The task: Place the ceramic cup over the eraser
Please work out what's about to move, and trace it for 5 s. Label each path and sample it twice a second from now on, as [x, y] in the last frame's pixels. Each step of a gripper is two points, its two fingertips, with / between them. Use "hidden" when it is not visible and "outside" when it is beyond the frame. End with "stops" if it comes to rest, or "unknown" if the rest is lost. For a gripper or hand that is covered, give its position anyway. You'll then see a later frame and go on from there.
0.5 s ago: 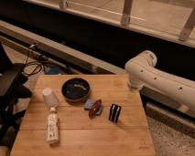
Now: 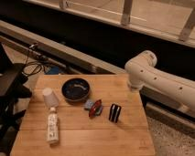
robot gripper: [129, 103]/[132, 97] [126, 101]/[129, 96] [123, 100]/[126, 94] [121, 98]/[123, 93] [118, 97]/[121, 92] [115, 96]/[118, 90] [112, 94]/[115, 89] [109, 93]/[113, 88] [106, 92]/[110, 86] [104, 90]/[107, 85] [97, 91]/[101, 85]

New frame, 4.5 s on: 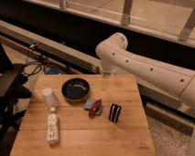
robot gripper: [104, 90]/[107, 85] [97, 91]/[101, 85] [91, 91]/[95, 86] [85, 92]/[89, 86] [79, 92]/[83, 87] [73, 93]/[77, 87] [67, 93]/[71, 88] [60, 93]/[65, 88] [54, 94]/[58, 89] [48, 94]/[52, 89] [46, 96]/[51, 90]

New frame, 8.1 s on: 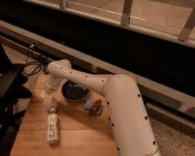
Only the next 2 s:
white ceramic cup: [49, 100] [49, 100] [49, 100] [49, 99] [51, 96]
robot gripper: [47, 106]/[52, 100] [47, 106]/[52, 100] [46, 106]/[51, 100] [46, 105]/[51, 99] [48, 101]/[53, 95]

